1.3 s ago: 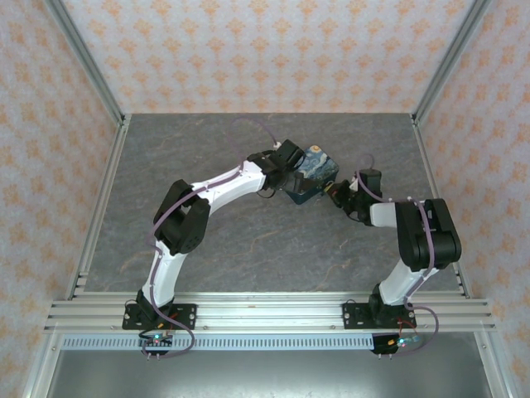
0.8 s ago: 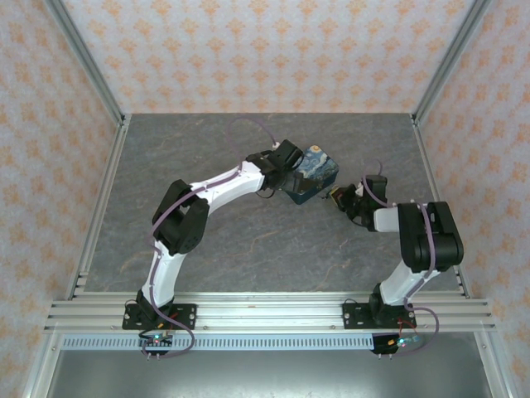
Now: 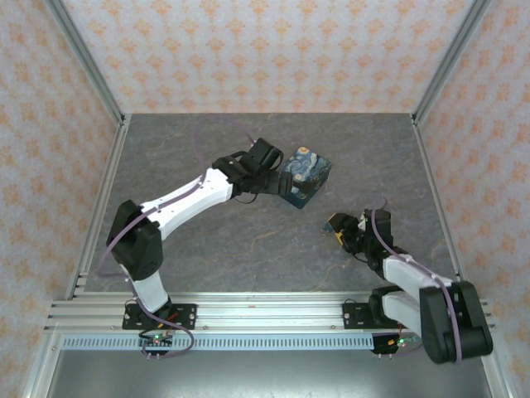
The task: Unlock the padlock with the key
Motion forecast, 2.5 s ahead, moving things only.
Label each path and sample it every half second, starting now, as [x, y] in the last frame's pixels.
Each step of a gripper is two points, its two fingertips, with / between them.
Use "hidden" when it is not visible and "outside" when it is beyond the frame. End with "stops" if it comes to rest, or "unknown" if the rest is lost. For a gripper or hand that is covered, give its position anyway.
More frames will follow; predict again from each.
robot's left gripper: [258, 181]/[285, 183] [209, 168]/[243, 167] [145, 181]/[178, 176] [148, 190]/[178, 185] [159, 188]/[188, 185] [160, 188]/[188, 185]
robot's right gripper: [330, 220]/[337, 232] [345, 178]/[360, 199] [366, 172]/[391, 188] [367, 182]/[395, 193] [361, 178]/[389, 186] [361, 179]/[388, 187]

